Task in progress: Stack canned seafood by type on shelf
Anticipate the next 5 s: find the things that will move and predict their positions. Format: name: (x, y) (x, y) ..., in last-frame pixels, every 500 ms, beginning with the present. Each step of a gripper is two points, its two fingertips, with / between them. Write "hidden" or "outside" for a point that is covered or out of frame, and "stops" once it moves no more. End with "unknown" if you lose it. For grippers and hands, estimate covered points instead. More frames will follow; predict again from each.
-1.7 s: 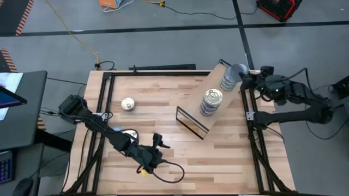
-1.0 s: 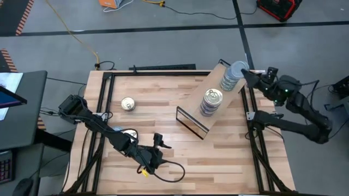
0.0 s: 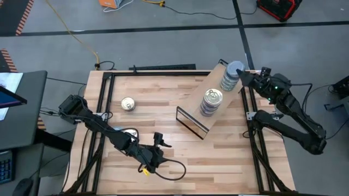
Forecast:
silver-lidded can with blue label: (128, 104) (128, 104) (128, 104) (128, 104) (128, 104) (128, 104) (128, 104) hidden hidden (138, 112) (150, 132)
robot's left gripper: (171, 148)/(169, 160) (171, 148)/(169, 160) (171, 148)/(169, 160) (172, 148)/(169, 160) (172, 148)/(169, 160) (167, 153)/(163, 165) (143, 125)/(144, 136) (133, 106)/(137, 116) (122, 94)/(126, 103) (135, 102)/(137, 111) (151, 125)/(149, 135)
robot's right gripper: (236, 69)/(240, 70) (233, 74)/(237, 73) (234, 76)/(239, 75) (232, 82)/(236, 81) (232, 83)/(236, 82) (231, 89)/(233, 85) (226, 102)/(224, 91) (208, 115)/(209, 102) (196, 130)/(197, 116) (193, 131)/(194, 117) (193, 130)/(194, 117)

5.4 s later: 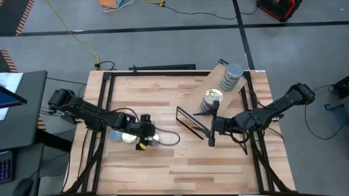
silver-lidded can with blue label: (152, 139) (152, 139) (153, 139) (153, 137) (153, 137) (153, 136) (153, 135) (152, 133) (153, 134) (153, 140) (160, 141)
robot's left gripper: (154, 130)/(153, 141) (154, 127)/(154, 132) (154, 130)/(154, 132) (153, 128)/(153, 128) (154, 125)/(154, 125) (156, 132)/(156, 133) (154, 143)/(151, 150) (153, 140)/(151, 143) (151, 141)/(151, 141) (149, 144)/(149, 144) (153, 145)/(153, 146)

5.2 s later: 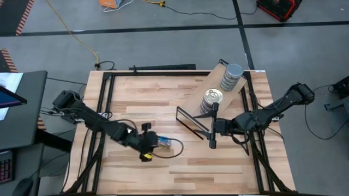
silver-lidded can with blue label: (163, 142) (160, 142) (157, 141) (164, 132) (179, 104) (198, 94) (212, 94) stops
robot's left gripper: (158, 141)/(158, 146) (163, 134)/(160, 148) (159, 137)/(157, 145) (166, 130)/(164, 137) (176, 96)/(175, 101) (199, 87)/(198, 91) (212, 85)/(212, 89) stops
robot's right gripper: (192, 130)/(193, 117) (193, 135)/(193, 122) (193, 136)/(193, 122) (200, 130)/(202, 116) (205, 119)/(209, 106) (216, 104)/(221, 92) (226, 102)/(231, 89) (230, 104)/(234, 90) (229, 105)/(233, 91) (227, 107)/(232, 93) (230, 104)/(235, 90)

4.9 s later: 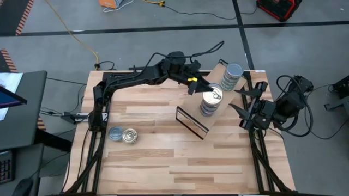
silver-lidded can with teal label: (130, 136) (130, 136) (130, 136) (130, 136) (130, 136) (130, 136) hidden hidden hidden (153, 147) (155, 142)
robot's left gripper: (213, 87)/(213, 90) (212, 87)/(212, 91) (213, 84)/(213, 89) (213, 76)/(212, 85) (200, 99)/(197, 109) (166, 115)/(165, 123) (133, 132)/(133, 139) (141, 137)/(141, 144) (158, 145)/(157, 153) (152, 152)/(149, 157) (154, 142)/(154, 144)
robot's right gripper: (230, 104)/(235, 90) (229, 101)/(235, 88) (228, 102)/(234, 88) (227, 103)/(233, 89) (218, 122)/(220, 108) (204, 135)/(206, 122) (195, 140)/(197, 127) (196, 150)/(197, 136) (198, 154)/(199, 140) (196, 149)/(198, 135) (196, 149)/(197, 135)

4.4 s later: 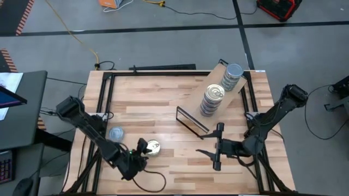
silver-lidded can with teal label: (153, 148) (155, 143) (157, 138) (158, 140) (158, 143) (159, 142) (159, 143) (163, 149) (166, 154) (167, 156) (169, 156)
robot's left gripper: (152, 151)/(149, 158) (154, 144)/(152, 146) (154, 143)/(154, 143) (156, 152)/(156, 152) (162, 135)/(160, 148) (161, 134)/(154, 145) (158, 139)/(154, 145) (160, 138)/(156, 143) (162, 138)/(161, 140) (164, 151)/(159, 158) (167, 158)/(161, 164)
robot's right gripper: (196, 150)/(198, 136) (196, 149)/(197, 135) (196, 149)/(197, 135) (195, 149)/(197, 135) (195, 147)/(196, 134) (195, 143)/(197, 130) (194, 139)/(197, 126) (197, 140)/(199, 127) (208, 140)/(211, 127) (204, 133)/(209, 121) (203, 134)/(207, 122)

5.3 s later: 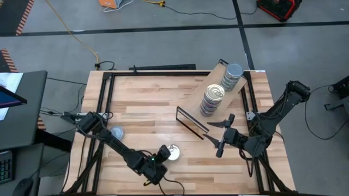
silver-lidded can with teal label: (172, 152) (174, 147) (170, 151) (169, 156) (168, 160) (168, 161) (170, 159) (171, 156) (171, 154) (170, 151) (180, 149)
robot's left gripper: (169, 155)/(166, 158) (169, 152)/(169, 152) (165, 156)/(165, 156) (161, 161)/(161, 161) (155, 156)/(153, 162) (160, 165)/(166, 178) (162, 154)/(172, 164) (165, 152)/(176, 160) (162, 152)/(171, 161) (164, 151)/(167, 158) (177, 145)/(174, 151)
robot's right gripper: (203, 134)/(207, 122) (203, 134)/(207, 122) (203, 134)/(207, 122) (203, 134)/(207, 122) (204, 136)/(208, 124) (208, 132)/(213, 120) (211, 126)/(217, 114) (213, 124)/(218, 113) (213, 124)/(218, 113) (213, 126)/(218, 114) (222, 129)/(228, 118)

